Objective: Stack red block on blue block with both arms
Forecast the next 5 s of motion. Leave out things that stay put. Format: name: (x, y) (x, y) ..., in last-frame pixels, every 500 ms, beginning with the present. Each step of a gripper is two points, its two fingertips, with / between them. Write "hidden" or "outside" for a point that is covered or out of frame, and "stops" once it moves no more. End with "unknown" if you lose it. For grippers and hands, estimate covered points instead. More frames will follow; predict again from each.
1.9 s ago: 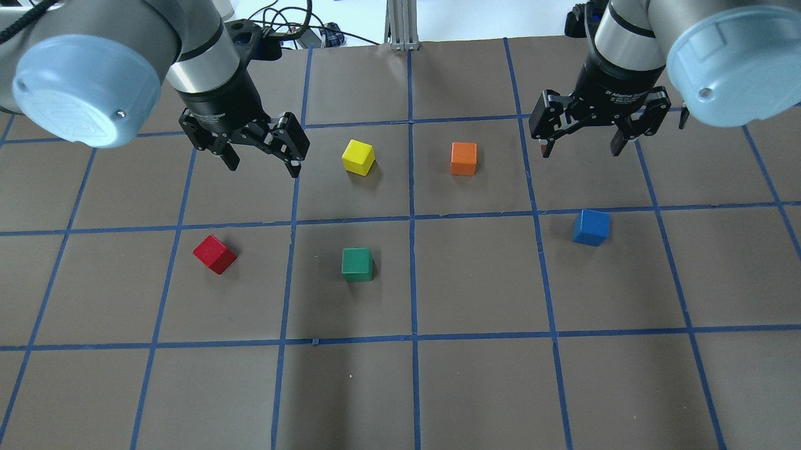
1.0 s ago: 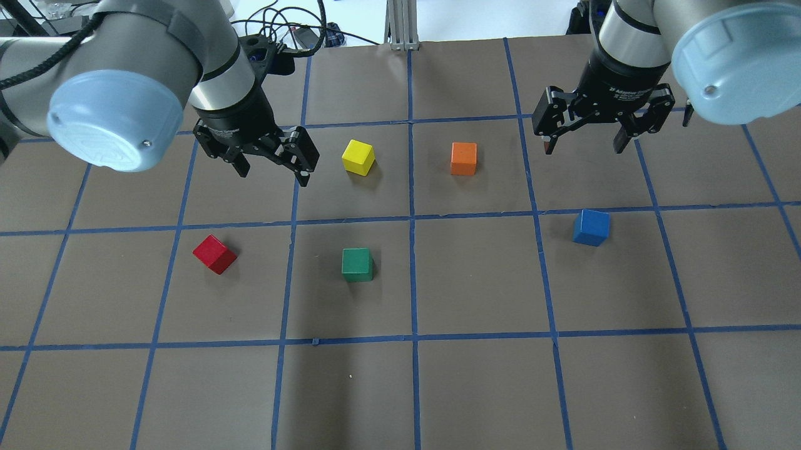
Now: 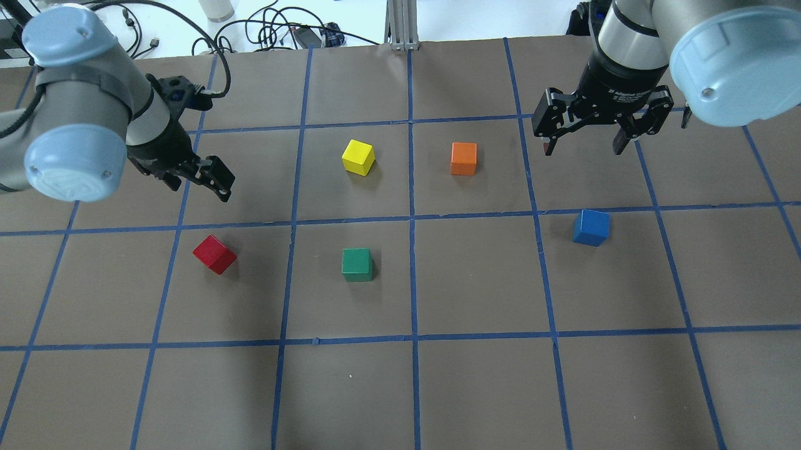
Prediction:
red block: (214, 254) (214, 254) (214, 254) (214, 254) (214, 254) (211, 257) (215, 236) (262, 202) (336, 216) (409, 229) (436, 240)
robot's left gripper: (179, 188)/(225, 197) (168, 228)/(216, 221) (187, 247)/(229, 226) (190, 259)/(228, 237) (189, 262)/(223, 242) (196, 265)/(223, 249) (197, 238)/(223, 228) (283, 189)/(311, 185) (382, 200)/(409, 194) (416, 229)/(443, 225) (421, 240)/(447, 237)
robot's right gripper: (550, 150)/(613, 150) (551, 146)/(614, 145) (550, 147)/(614, 146) (550, 148)/(614, 147) (551, 149)/(614, 148) (554, 152)/(617, 151) (555, 152)/(618, 151) (558, 148)/(621, 147) (577, 143)/(642, 142) (583, 142)/(649, 141) (584, 142)/(649, 142)

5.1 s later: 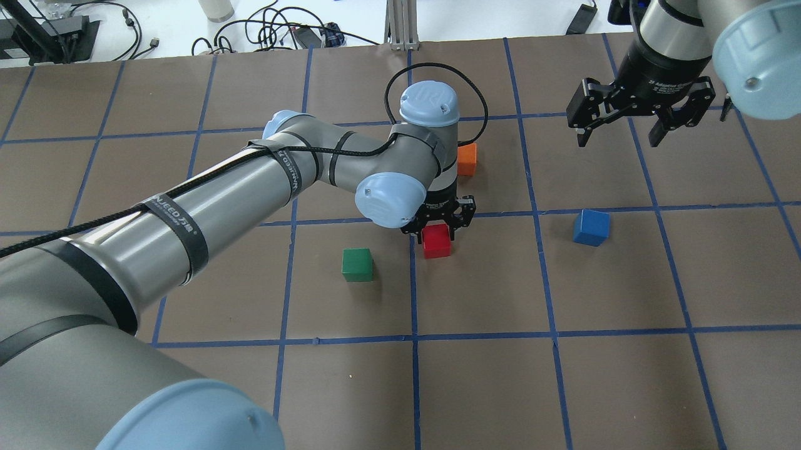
red block: (437, 241) (437, 241) (437, 241) (437, 241) (437, 241) (438, 234) (440, 227) (474, 203) (580, 176) (619, 190) (617, 202)
robot's left gripper: (420, 238)/(448, 235) (384, 205)/(432, 201) (284, 168)/(338, 163) (210, 161)/(269, 160) (202, 177)/(261, 177) (205, 182)/(263, 182) (208, 183)/(265, 182) (206, 181)/(263, 180) (208, 184)/(265, 184) stops
robot's right gripper: (583, 142)/(649, 142) (568, 153)/(632, 153) (506, 185)/(564, 180) (444, 213)/(494, 207) (415, 221)/(461, 217) (416, 241)/(460, 237) (425, 249)/(457, 245) (450, 208)/(479, 205) (567, 179)/(601, 180) (608, 196)/(641, 199) (602, 206)/(633, 209)

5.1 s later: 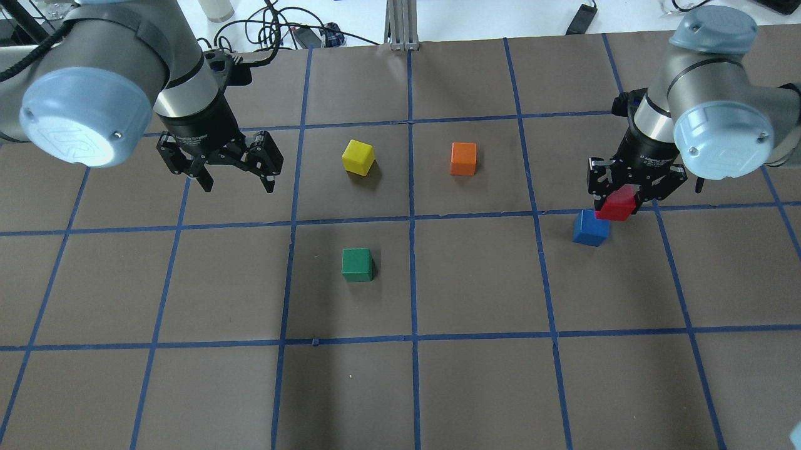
red block: (616, 202) (611, 212) (610, 215) (608, 218) (606, 216) stops
robot's right gripper: (601, 206)/(632, 209) (596, 215)/(626, 218) (594, 220)/(624, 223) (593, 220)/(622, 223) (590, 217)/(620, 220) (590, 214)/(619, 217) (589, 217)/(618, 220) (589, 220)/(618, 224) (587, 220)/(619, 224) (591, 205)/(643, 209) (596, 166)/(657, 167)

